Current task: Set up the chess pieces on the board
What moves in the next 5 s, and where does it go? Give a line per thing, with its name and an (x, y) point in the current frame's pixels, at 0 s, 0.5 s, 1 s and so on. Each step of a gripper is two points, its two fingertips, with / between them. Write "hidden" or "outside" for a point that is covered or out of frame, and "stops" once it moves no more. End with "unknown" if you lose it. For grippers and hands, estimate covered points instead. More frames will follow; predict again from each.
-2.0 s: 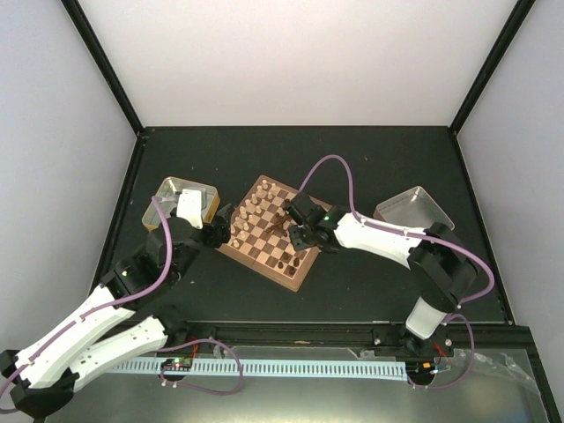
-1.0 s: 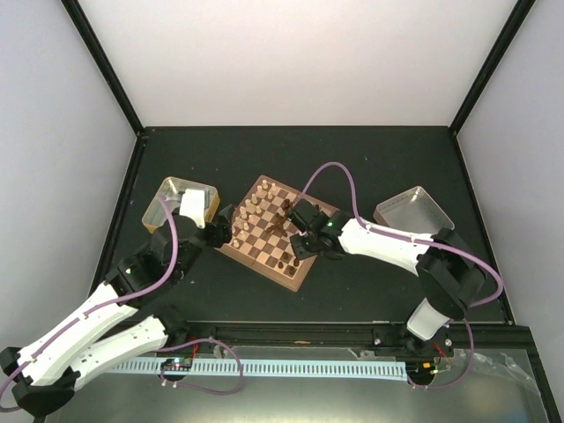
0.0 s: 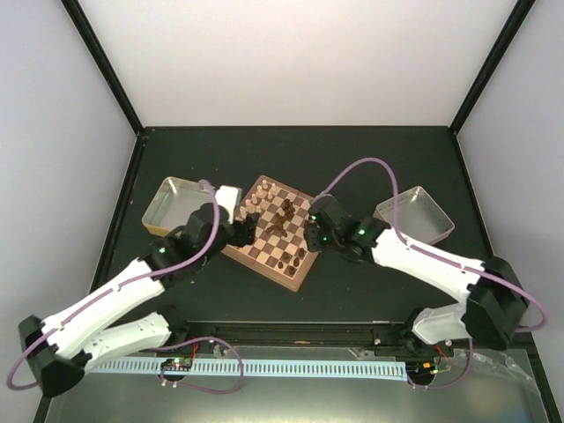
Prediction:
small dark chess piece: (271, 229) hidden hidden hidden hidden hidden hidden hidden hidden (309, 215) (308, 211)
robot's left gripper: (230, 209)/(258, 215) (272, 233)/(288, 234) (280, 237)/(292, 237) (277, 231)/(287, 231) (278, 231)/(282, 231) (275, 226)/(279, 226) (288, 225)/(292, 227) (302, 233)/(305, 236) (300, 225)/(309, 236) (301, 213)/(306, 215) (305, 211)/(306, 212)
robot's right gripper: (305, 234)/(320, 232) (326, 240)/(341, 240) (329, 240)/(344, 240) (333, 239)/(348, 239) (332, 238)/(347, 238) (315, 234)/(329, 235) (309, 223)/(323, 225) (302, 228)/(310, 229) (304, 224)/(306, 226) (310, 202)/(311, 202) (311, 200)/(311, 200)

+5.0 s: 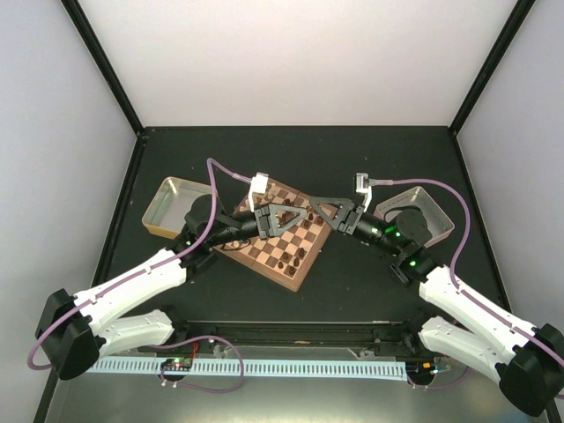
small dark chess piece: (308, 211) (309, 212) hidden hidden (260, 250) (263, 253) hidden hidden hidden (315, 226) (313, 228)
robot's left gripper: (304, 211)/(306, 212) (306, 212)/(307, 212) (275, 229)/(278, 230) (258, 249)/(261, 251) (256, 248)/(264, 252) (255, 244)/(268, 249) (261, 250)/(264, 252) (279, 227)/(283, 228) (308, 223)/(312, 225) (312, 223)/(317, 224) (313, 225)/(317, 227)
robot's right gripper: (311, 200)/(311, 200) (310, 200)/(310, 200) (322, 208)/(332, 213) (330, 221)/(345, 226) (331, 223)/(346, 228) (332, 225)/(347, 231) (332, 226)/(347, 231) (345, 225)/(359, 232) (353, 226)/(368, 233) stops

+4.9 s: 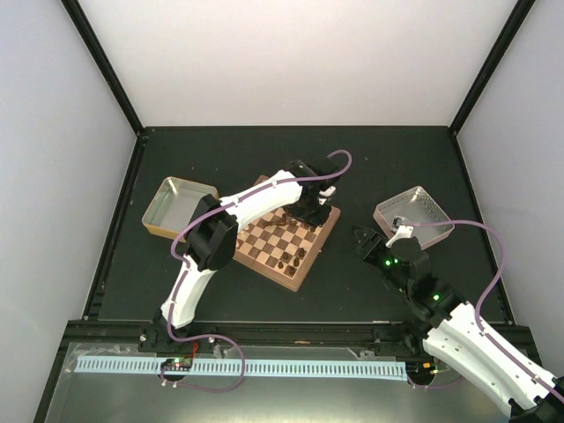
tall dark chess piece: (278, 224) (278, 224) (278, 224) (278, 224) hidden hidden hidden hidden (303, 214) (308, 209) (312, 205)
robot's left gripper: (312, 225)/(316, 227) (313, 225)/(319, 228) (306, 217)/(319, 223) (280, 224)/(290, 234) (279, 220)/(286, 227) (281, 221)/(286, 227) (282, 225)/(286, 231) (282, 228)/(285, 232) (292, 220)/(294, 225) (300, 213)/(301, 218) (304, 211)/(305, 216)
robot's right gripper: (353, 228)/(368, 236) (353, 228)/(368, 236) (354, 228)/(368, 236) (353, 229)/(367, 237) (351, 230)/(366, 238) (349, 231)/(364, 239) (348, 231)/(363, 239) (343, 232)/(358, 238) (321, 222)/(333, 222) (318, 214)/(322, 215) (318, 209)/(318, 208)

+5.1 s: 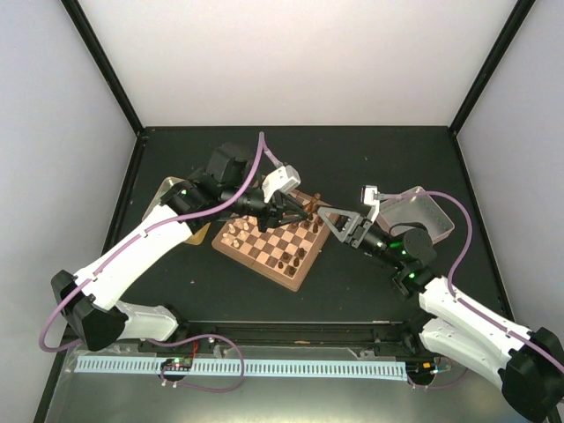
tall dark chess piece: (312, 204) (312, 204) (286, 198) (246, 212) (243, 213) (241, 214) (246, 214) (257, 214) (274, 221) (283, 226) (280, 222)
robot's left gripper: (304, 211)/(306, 216) (305, 210)/(307, 215) (275, 203)/(279, 206) (239, 217)/(244, 220) (237, 216)/(242, 219) (237, 217)/(242, 219) (237, 217)/(243, 219) (245, 220)/(250, 223) (276, 231)/(279, 234) (279, 233)/(283, 237) (268, 214)/(285, 234)
robot's right gripper: (319, 209)/(318, 207) (319, 209)/(318, 208) (312, 210)/(314, 210) (293, 222)/(295, 221) (297, 231)/(300, 230) (300, 233)/(302, 232) (297, 232)/(305, 228) (291, 209)/(304, 206) (286, 214)/(297, 209) (285, 218)/(287, 217) (286, 213)/(287, 213)

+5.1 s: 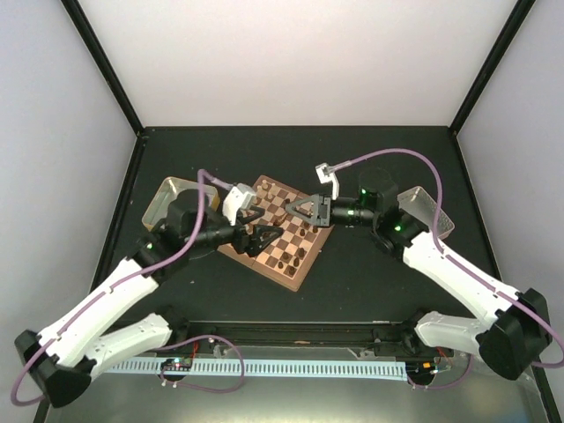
tall dark chess piece: (279, 220) (272, 207) (275, 203) (272, 201) (268, 197) hidden (305, 240) (306, 243) stops
tall dark chess piece: (283, 214) (287, 198) (287, 195) (298, 196) (331, 202) (363, 221) (367, 227) (367, 229) (359, 230) (349, 231) (339, 233)
robot's left gripper: (263, 212)/(282, 231) (256, 201)/(262, 212) (268, 205)/(269, 210) (262, 205)/(263, 208) (272, 206)/(276, 208) (297, 231)/(302, 234) (300, 238)/(305, 241) (301, 242)/(306, 246) (300, 242)/(308, 248) (299, 224)/(312, 233) (244, 203)/(267, 211)
robot's right gripper: (287, 208)/(288, 207) (294, 187)/(294, 187) (296, 185)/(295, 185) (299, 188)/(299, 188) (344, 196)/(347, 196) (370, 216)/(372, 217) (371, 222)/(374, 222) (371, 223)/(374, 223) (371, 223)/(374, 224) (366, 225)/(368, 225) (338, 229)/(340, 229)

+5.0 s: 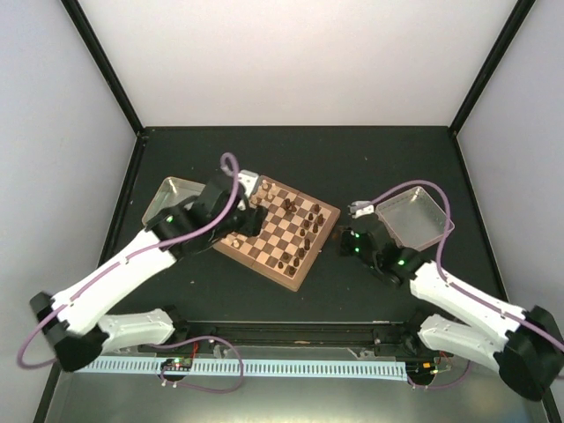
tall dark chess piece: (338, 233) hidden hidden hidden hidden (311, 235) stops
robot's left gripper: (243, 203)/(266, 211) (199, 201)/(230, 207) (199, 200)/(230, 205) (200, 199)/(232, 204) (202, 199)/(233, 205) (225, 207)/(254, 215) (268, 214)/(284, 219) (280, 213)/(293, 217) (279, 212)/(292, 215) (285, 210)/(296, 213) (286, 212)/(296, 215)
robot's right gripper: (337, 229)/(340, 229) (311, 225)/(314, 225) (308, 227)/(310, 227) (307, 230)/(313, 228) (307, 218)/(315, 216) (317, 211)/(328, 211) (349, 219)/(361, 222) (356, 226)/(367, 228) (356, 229)/(367, 231) stops

